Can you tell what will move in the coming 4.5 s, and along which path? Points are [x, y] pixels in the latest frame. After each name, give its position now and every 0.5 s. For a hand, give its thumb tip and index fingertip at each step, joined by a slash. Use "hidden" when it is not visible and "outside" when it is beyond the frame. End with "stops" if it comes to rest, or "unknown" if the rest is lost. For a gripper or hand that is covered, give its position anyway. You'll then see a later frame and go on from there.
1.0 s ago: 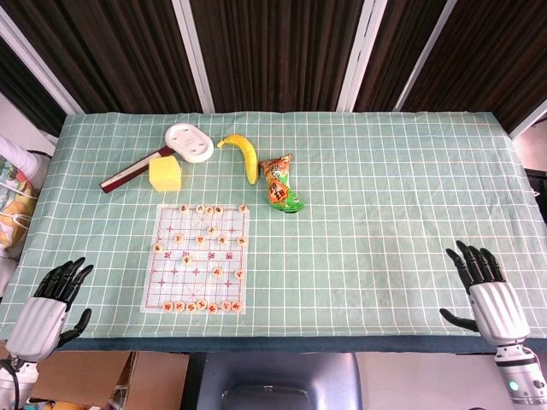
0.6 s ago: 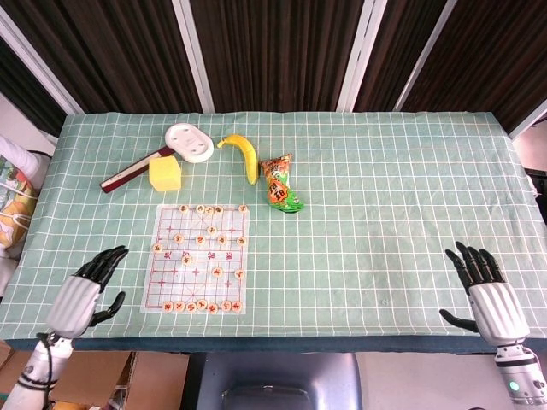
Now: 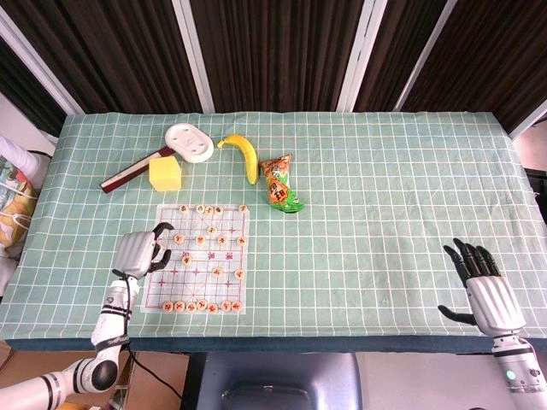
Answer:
round wooden Chinese chess piece with red character: [179, 238] [179, 238] [179, 238] [179, 239] [181, 239] [172, 241] [158, 247] stops
left robot hand: [169, 250]/[173, 228] [175, 244]/[176, 225] [179, 246]/[181, 230] [177, 245]/[179, 233] [179, 245]/[181, 233] [171, 247]/[172, 235] [157, 253]/[158, 240] [155, 252]/[156, 239] [156, 252]/[158, 237] [140, 272]/[144, 241]

